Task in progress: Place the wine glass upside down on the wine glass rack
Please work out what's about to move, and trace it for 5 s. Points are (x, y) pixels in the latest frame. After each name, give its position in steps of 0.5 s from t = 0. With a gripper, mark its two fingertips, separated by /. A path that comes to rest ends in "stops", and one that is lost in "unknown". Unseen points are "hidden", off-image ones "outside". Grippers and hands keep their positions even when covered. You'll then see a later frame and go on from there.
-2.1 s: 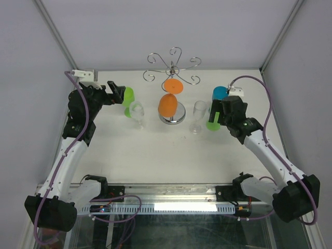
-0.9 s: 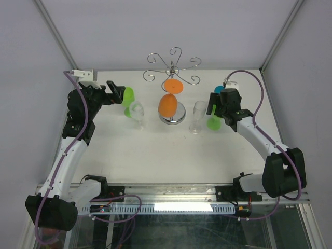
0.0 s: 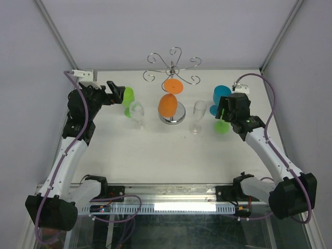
green wine glass: (228, 113) (222, 117) (195, 124) (170, 119) (163, 95) (159, 85) (158, 85) (156, 86) (152, 92) (155, 107) (170, 124)
robot's left gripper: (105, 86)/(124, 87) (105, 88)/(123, 88) (102, 89)/(121, 89) (104, 85)/(120, 86) (113, 81)/(126, 83) (131, 84)/(140, 86) (136, 84)/(139, 84) (136, 84)/(136, 84) (131, 83)/(132, 83) (131, 90)/(132, 91) (156, 103)/(156, 104)
robot's right gripper: (220, 112)/(236, 114) (216, 114)/(232, 114) (188, 125)/(201, 120) (163, 121)/(174, 112) (159, 94)/(171, 86) (155, 87)/(167, 79) (155, 87)/(167, 80) (153, 89)/(166, 81) (157, 98)/(173, 86) (161, 111)/(174, 96) (162, 118)/(172, 106)

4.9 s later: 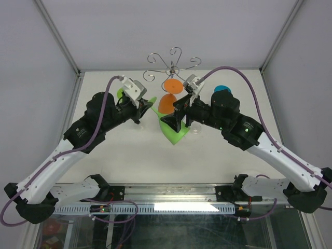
green wine glass: (169, 123) (175, 125) (181, 126) (181, 128) (181, 128) (181, 127) (185, 127) (191, 123) (199, 117) (207, 111) (215, 105)
robot's left gripper: (152, 103)/(152, 103) (166, 103)/(166, 104) (170, 102)/(170, 103) (172, 104)/(172, 105) (172, 105)/(173, 106) (170, 97)/(174, 105) (159, 85)/(172, 101) (134, 68)/(150, 79) (112, 67)/(129, 71) (103, 78)/(122, 78) (103, 80)/(122, 80)
robot's right gripper: (161, 118)/(172, 104) (165, 117)/(172, 110) (171, 114)/(174, 111) (171, 115)/(173, 113) (171, 114)/(171, 114) (172, 115)/(172, 114) (180, 113)/(180, 113) (186, 112)/(187, 112) (194, 109)/(194, 109) (206, 102)/(206, 102) (219, 95)/(219, 95)

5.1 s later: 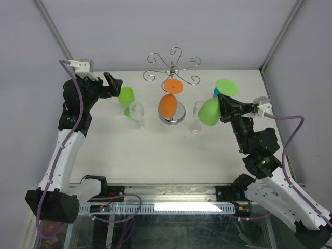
green wine glass: (216, 104) (215, 98) (214, 94) (216, 94) (218, 93) (219, 89) (225, 90) (232, 94) (235, 98) stops
robot's left gripper: (103, 80)/(122, 80) (103, 81)/(122, 81) (103, 81)/(122, 81) (103, 81)/(122, 81) (103, 81)/(122, 82) (104, 82)/(122, 82) (135, 96)/(152, 106) (178, 125)/(193, 140) (192, 125)/(207, 137) (196, 113)/(212, 123) (193, 109)/(210, 118)
robot's right gripper: (220, 93)/(221, 93) (218, 87)/(218, 87) (217, 83)/(217, 83) (209, 88)/(210, 88) (223, 81)/(223, 80) (222, 78)/(223, 78) (231, 78)/(232, 78) (236, 83)/(237, 83) (240, 87)/(241, 87) (240, 88)/(240, 88) (238, 88)/(239, 88)

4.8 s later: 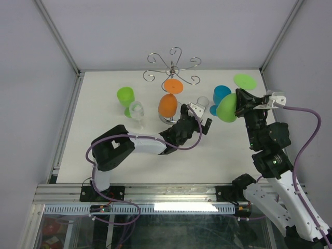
green wine glass: (234, 100) (233, 100) (233, 102) (233, 102) (231, 101) (221, 100) (213, 94) (207, 92) (201, 89) (197, 89) (194, 90)
clear champagne flute: (200, 113) (200, 112) (201, 112) (201, 113) (199, 119) (191, 134) (177, 137) (174, 137) stops
robot's left gripper: (194, 110)/(211, 119) (194, 105)/(211, 113) (197, 104)/(209, 110) (201, 108)/(210, 113) (202, 114)/(210, 120) (191, 127)/(199, 134) (175, 129)/(184, 135) (172, 130)/(181, 136) stops
robot's right gripper: (239, 88)/(239, 88) (238, 89)/(238, 89) (237, 90)/(238, 90) (237, 91)/(238, 90) (237, 90)/(237, 90) (224, 89)/(225, 89) (214, 84)/(215, 84) (208, 82)/(208, 82) (202, 78)/(203, 78) (196, 79)/(196, 79) (193, 80)/(193, 80)

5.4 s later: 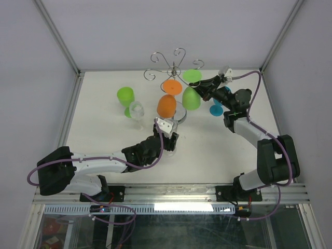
robot's left gripper: (169, 130)/(178, 135) (169, 130)/(178, 135) (169, 130)/(178, 135) (169, 130)/(178, 135) (169, 130)/(178, 135) (169, 130)/(178, 135) (165, 131)/(175, 136) (161, 131)/(176, 138) (155, 127)/(172, 136) (140, 106)/(159, 113) (122, 89)/(142, 92)
robot's right gripper: (190, 82)/(190, 82) (189, 84)/(189, 84) (194, 83)/(194, 83) (196, 84)/(197, 84) (198, 82)/(198, 82) (198, 83)/(203, 80) (208, 91)/(216, 88) (212, 96)/(221, 94) (216, 95)/(234, 98) (214, 98)/(232, 102) (211, 102)/(228, 105)

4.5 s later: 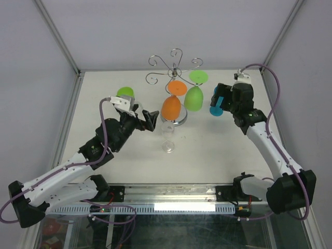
blue wine glass: (220, 99) (220, 99) (220, 98) (221, 94) (222, 94) (238, 76) (246, 59) (210, 58) (188, 61) (181, 65) (183, 67)
robot's left gripper: (140, 105)/(159, 112) (122, 89)/(142, 92) (119, 81)/(139, 84) (117, 84)/(137, 86) (116, 85)/(135, 87) (115, 85)/(134, 87) (114, 71)/(134, 74) (137, 67)/(156, 74) (153, 69)/(170, 76) (159, 69)/(164, 71) (160, 68)/(160, 68)
robot's right gripper: (213, 98)/(231, 102) (211, 101)/(228, 104) (213, 95)/(230, 99) (216, 91)/(230, 94) (217, 90)/(230, 93) (232, 74)/(248, 79) (239, 55)/(258, 58) (199, 58)/(218, 53) (177, 65)/(194, 57) (172, 69)/(188, 60) (174, 72)/(189, 62)

